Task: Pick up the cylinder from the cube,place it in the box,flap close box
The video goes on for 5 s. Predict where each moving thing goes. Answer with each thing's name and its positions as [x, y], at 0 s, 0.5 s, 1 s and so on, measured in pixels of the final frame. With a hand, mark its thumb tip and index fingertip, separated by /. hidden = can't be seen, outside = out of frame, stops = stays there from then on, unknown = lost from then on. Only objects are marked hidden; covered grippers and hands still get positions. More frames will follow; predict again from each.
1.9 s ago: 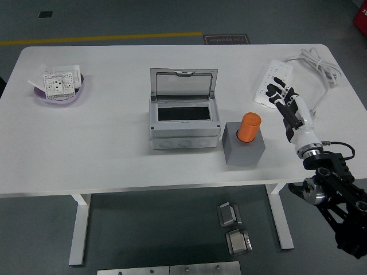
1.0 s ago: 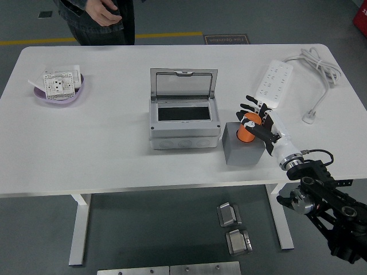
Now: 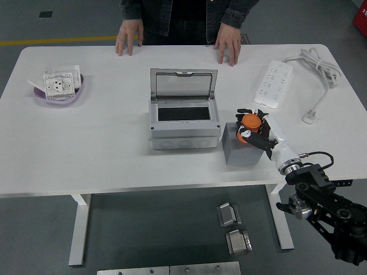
orange cylinder: [248, 128] [246, 129] [245, 129] [244, 125] [240, 116] [231, 106] [209, 103] [190, 106] [185, 103] [184, 101] [178, 115]
black and white robot hand: [238, 125]/[238, 111] [237, 126]/[236, 112] [235, 125]/[234, 112] [233, 120]/[231, 112] [227, 115]/[224, 105] [213, 108]/[208, 97] [190, 106]/[186, 98] [174, 114]/[168, 106] [169, 111]/[163, 106] [165, 107]/[160, 98] [163, 112]/[155, 89]
human hand on the left: [140, 45]/[130, 55] outside outside outside outside [169, 60]/[172, 72] [170, 80]/[168, 90] [170, 82]/[166, 93] [170, 80]/[166, 92] stops
human hand on the right: [215, 48]/[220, 63] [203, 50]/[218, 64] [195, 51]/[216, 64] stops

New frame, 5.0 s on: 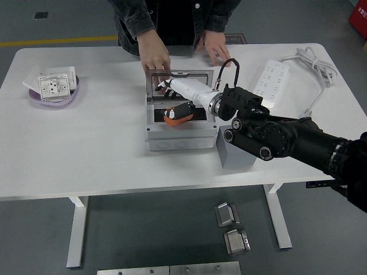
orange cylinder: [178, 115] [169, 116] stops
grey box with transparent flap: [181, 115] [181, 115] [181, 115] [181, 114] [182, 114] [182, 115] [182, 116] [182, 117] [182, 122] stops
black and white robot hand: [163, 112]/[155, 89] [163, 121]/[160, 93] [172, 93]/[171, 65] [177, 82]/[182, 56] [181, 75]/[189, 51] [180, 75]/[188, 50] [177, 76]/[186, 51] [173, 88]/[179, 64] [170, 103]/[173, 76] [171, 110]/[172, 83] [171, 118]/[173, 91]

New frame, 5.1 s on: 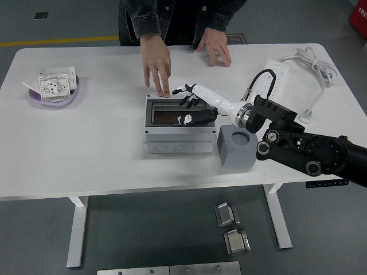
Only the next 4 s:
black and white robot hand: [171, 120]/[173, 92] [188, 115]/[191, 88] [232, 89]/[233, 62] [314, 78]/[300, 51] [311, 65]/[297, 62] [313, 67]/[297, 66] [319, 65]/[298, 64] [324, 63]/[301, 62] [317, 62]/[309, 61]
human hand on the left: [169, 77]/[168, 96] [111, 19]/[112, 21] [87, 35]/[84, 42] outside outside outside outside outside outside

